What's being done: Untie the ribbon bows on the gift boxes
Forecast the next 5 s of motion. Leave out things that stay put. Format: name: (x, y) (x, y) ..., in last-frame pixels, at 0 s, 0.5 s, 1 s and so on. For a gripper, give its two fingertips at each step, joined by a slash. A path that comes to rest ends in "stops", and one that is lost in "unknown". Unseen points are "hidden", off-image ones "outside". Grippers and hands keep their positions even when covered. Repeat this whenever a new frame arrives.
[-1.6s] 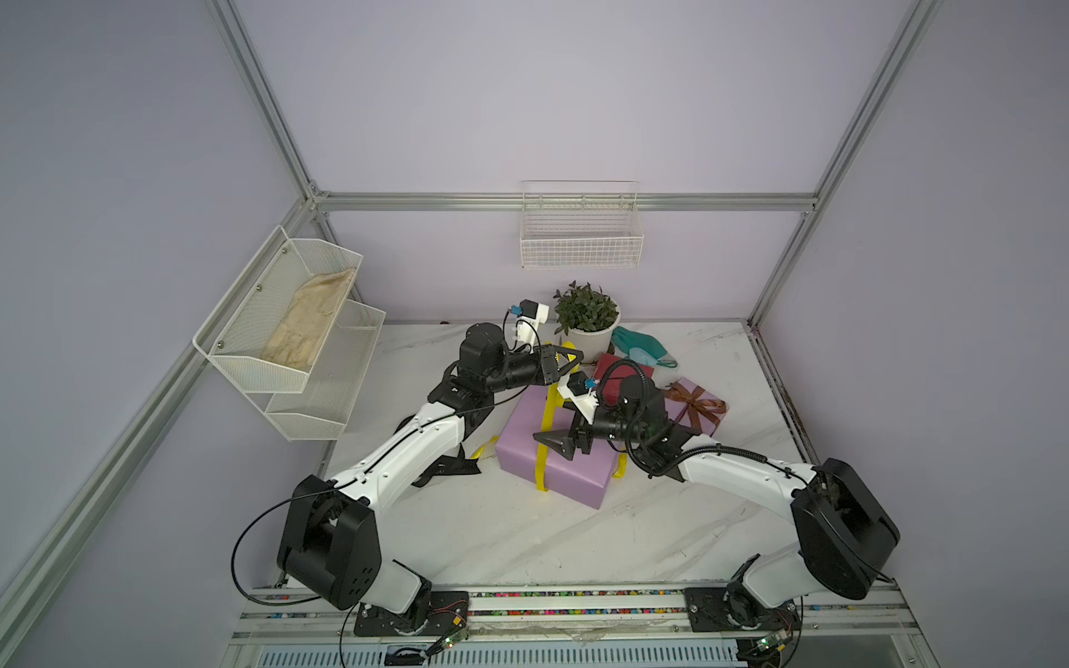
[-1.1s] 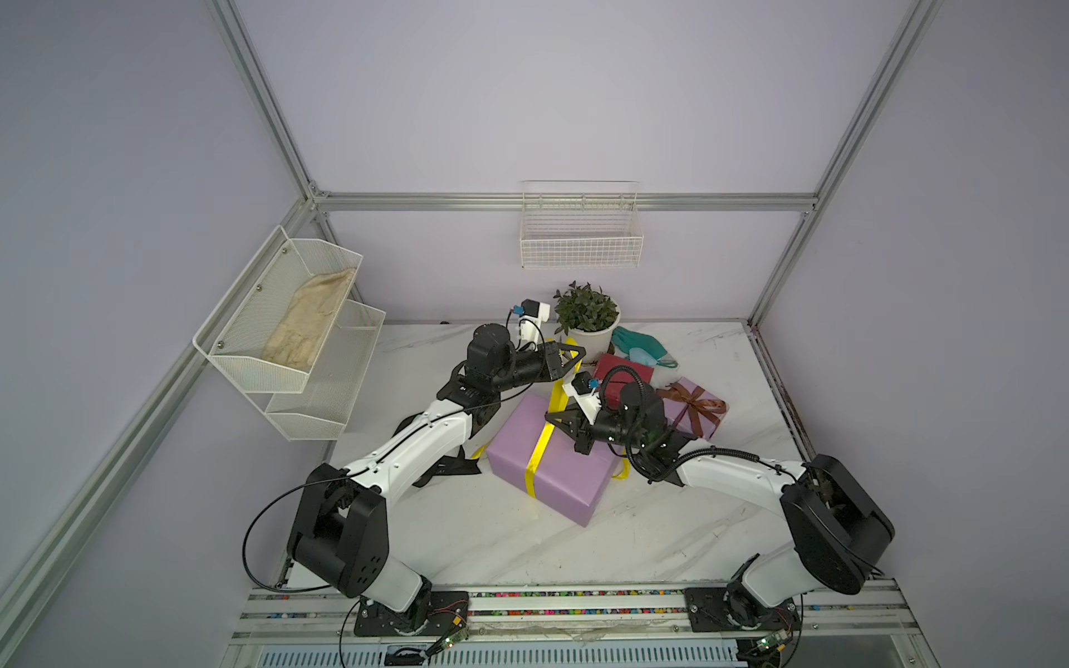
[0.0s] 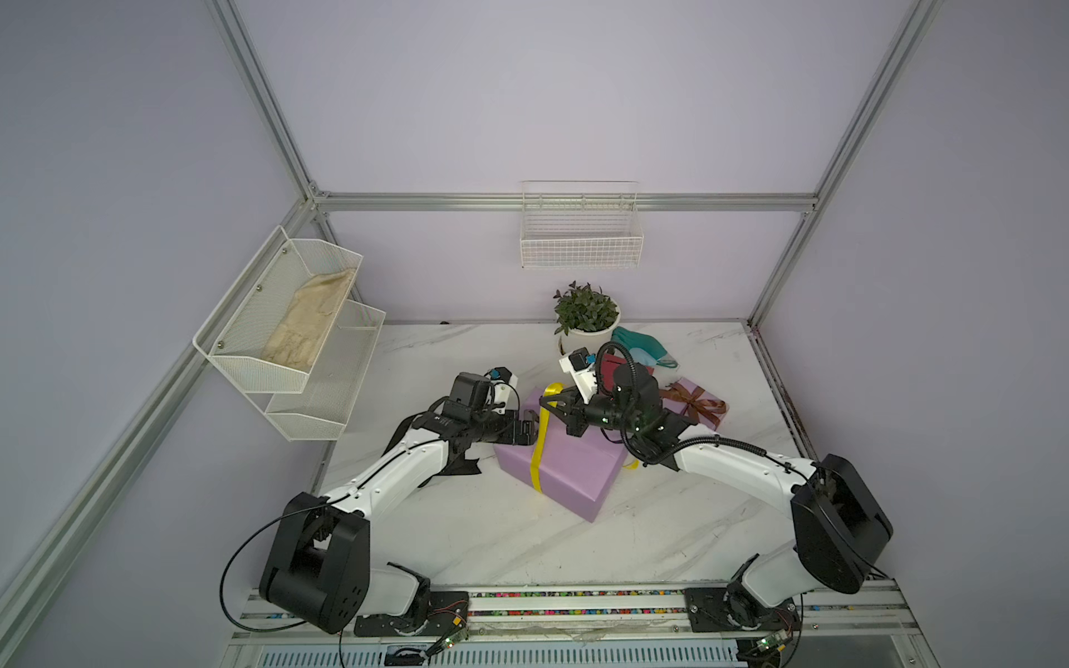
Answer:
yellow ribbon: (545, 433) (548, 416) (553, 392) (561, 368) (580, 340) (577, 350) (572, 358) (569, 365) (564, 367) (542, 381) (495, 389)
robot's left gripper: (512, 425)/(546, 427) (512, 425)/(547, 430) (509, 425)/(546, 432) (509, 425)/(545, 432) (510, 424)/(546, 430) (502, 403)/(540, 412) (536, 360)/(569, 385) (575, 362)/(586, 372) (573, 361)/(574, 362) (560, 325)/(561, 326) (536, 308)/(537, 308)
robot's right gripper: (539, 402)/(540, 401) (538, 381)/(538, 379) (546, 340)/(547, 339) (556, 299)/(558, 297) (591, 254)/(593, 252) (581, 278)/(582, 277) (573, 290)/(574, 288) (565, 297)/(566, 295) (580, 295)/(581, 294) (544, 339)/(546, 338) (503, 390)/(503, 389)

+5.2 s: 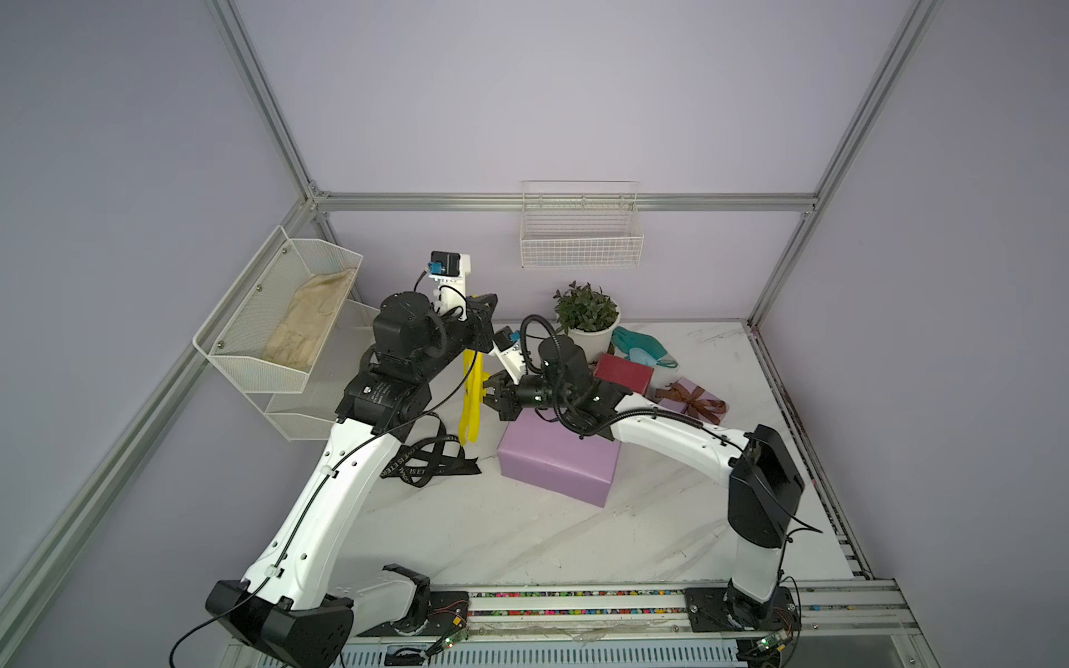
large purple gift box: (563, 449) (563, 449) (563, 449) (563, 449) (563, 449) (563, 449) (558, 446) (552, 442) (537, 430) (510, 406) (503, 397)
yellow ribbon: (473, 387) (460, 403) (462, 399) (467, 388) (468, 386) (468, 386) (468, 387) (468, 390) (463, 390) (450, 386) (443, 386)
robot's left gripper: (495, 297)/(497, 297) (449, 328)/(450, 328) (457, 370)/(458, 370) (437, 380)/(473, 370) (432, 381)/(470, 392) (433, 360)/(465, 379) (441, 367)/(471, 387) (446, 360)/(489, 361) (471, 367)/(511, 364) (504, 402)/(540, 401) (546, 444)/(581, 444)
robot's right gripper: (467, 394)/(468, 393) (456, 407)/(468, 402) (475, 388)/(495, 379) (527, 409)/(549, 399) (584, 456)/(610, 448) (586, 461)/(611, 455) (579, 456)/(604, 450) (595, 460)/(629, 457) (545, 447)/(574, 445) (566, 378)/(596, 378) (679, 352)/(708, 363)

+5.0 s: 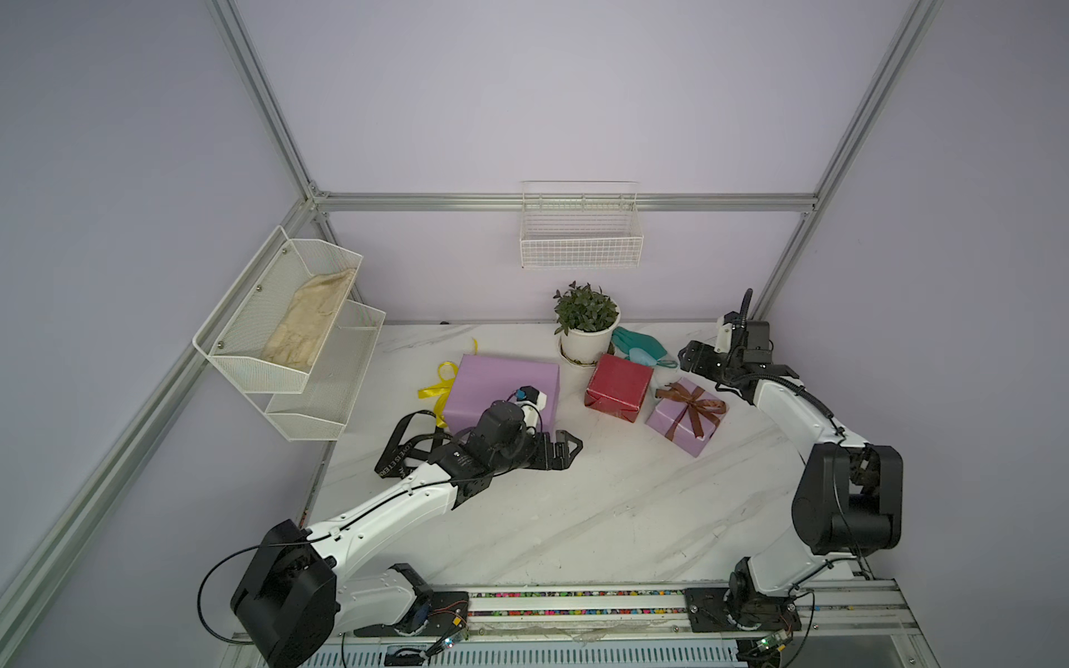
small purple gift box: (687, 416) (685, 419) (628, 449) (603, 455) (583, 459) (579, 462) stops
brown ribbon: (692, 406) (688, 409) (631, 443) (606, 448) (586, 453) (581, 457) stops
robot's left gripper: (546, 444)/(581, 444) (537, 456)/(573, 456) (548, 453)/(581, 452) (550, 454)/(583, 453) (544, 454)/(579, 455) (530, 441)/(565, 439) (528, 452)/(562, 448) (527, 455)/(556, 450) (540, 443)/(554, 441) (553, 441)/(554, 441) (557, 437)/(558, 436)
robot's right gripper: (679, 352)/(708, 363) (686, 380)/(708, 393) (640, 430)/(660, 437) (591, 473)/(608, 477) (605, 413)/(626, 416) (591, 435)/(610, 439) (602, 456)/(621, 459) (584, 447)/(602, 442) (597, 452)/(616, 450) (609, 464)/(629, 463) (593, 467)/(611, 463)

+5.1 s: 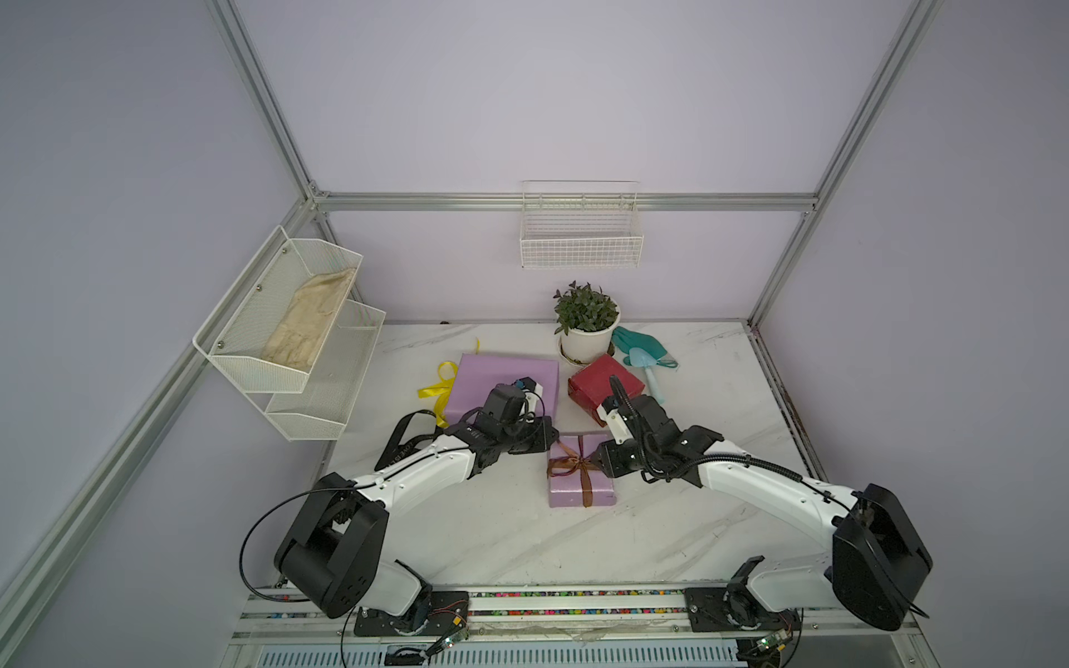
robot's left gripper: (557, 435)/(559, 435) (560, 428)/(561, 428) (537, 431)/(538, 430) (494, 438)/(495, 438) (477, 440)/(478, 440) (475, 449)/(511, 441) (525, 451)/(558, 450) (548, 426)/(578, 426) (552, 447)/(579, 445) (527, 427)/(563, 435) (534, 444)/(570, 454)
robot's right gripper: (591, 461)/(605, 457) (605, 458)/(607, 458) (632, 463)/(634, 463) (674, 450)/(675, 450) (705, 442)/(707, 443) (658, 425)/(694, 435) (622, 452)/(658, 455) (594, 480)/(625, 487) (588, 460)/(618, 467) (586, 450)/(603, 445) (591, 467)/(597, 464)

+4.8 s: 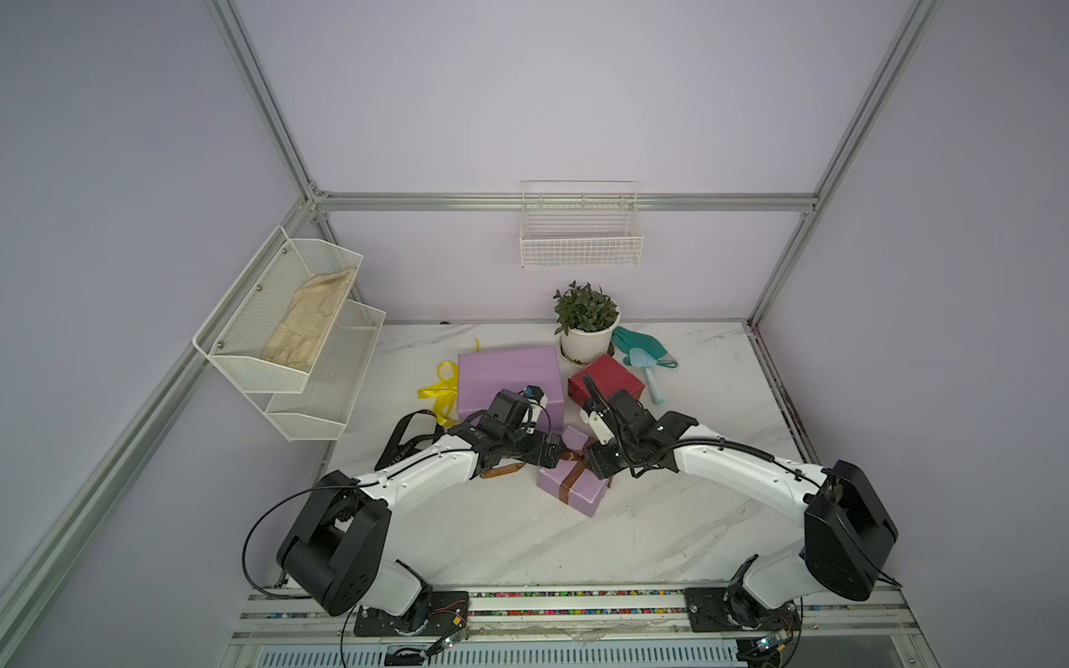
brown ribbon: (571, 468) (580, 462) (590, 460) (599, 463) (601, 467) (603, 469) (603, 468) (599, 468) (590, 468) stops
robot's left gripper: (529, 440)/(565, 450) (537, 457)/(572, 467) (536, 460)/(572, 466) (533, 460)/(571, 469) (558, 444)/(582, 464) (577, 440)/(597, 469) (593, 448)/(596, 452) (578, 435)/(581, 437) (507, 434)/(512, 435) (479, 449)/(513, 446) (524, 430)/(556, 430)
robot's right gripper: (584, 465)/(601, 457) (598, 468)/(599, 467) (648, 498)/(649, 498) (612, 470)/(653, 471) (601, 460)/(618, 455) (613, 454)/(615, 453) (614, 454)/(616, 453) (628, 471)/(630, 471) (645, 509)/(647, 509) (667, 515)/(671, 516) (628, 478)/(640, 482)

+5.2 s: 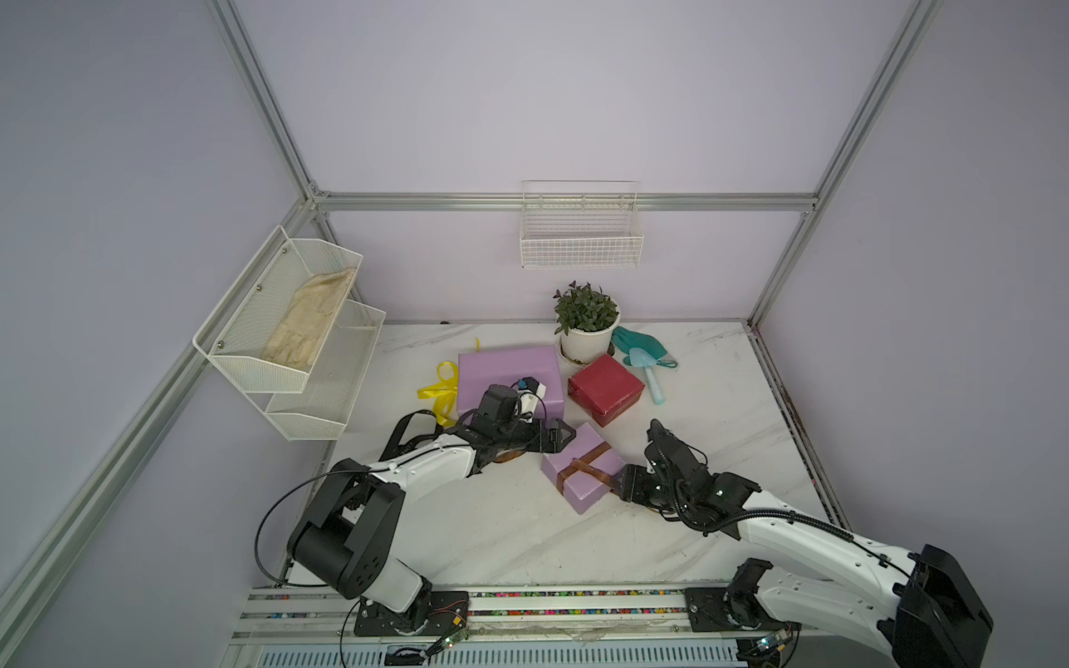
small purple gift box: (585, 468) (585, 469) (585, 471) (589, 475) (591, 476) (591, 476) (591, 476) (591, 473) (593, 468) (597, 468) (606, 471)
brown ribbon: (581, 468) (583, 469) (595, 474) (602, 474) (614, 476) (620, 478) (618, 478) (614, 474) (618, 469) (629, 470) (640, 474)
robot's left gripper: (545, 433)/(575, 434) (557, 447)/(586, 448) (554, 456)/(583, 455) (558, 464)/(587, 463) (556, 465)/(586, 464) (555, 464)/(585, 463) (556, 467)/(586, 467) (558, 467)/(587, 468) (563, 476)/(592, 478) (566, 478)/(595, 479) (573, 481)/(604, 485)
robot's right gripper: (612, 480)/(632, 485) (611, 482)/(614, 483) (638, 497)/(644, 499) (621, 493)/(633, 498) (676, 442)/(685, 452) (657, 422)/(672, 436) (625, 468)/(639, 485) (613, 466)/(626, 480) (621, 448)/(627, 454) (647, 431)/(657, 437) (633, 443)/(662, 451)

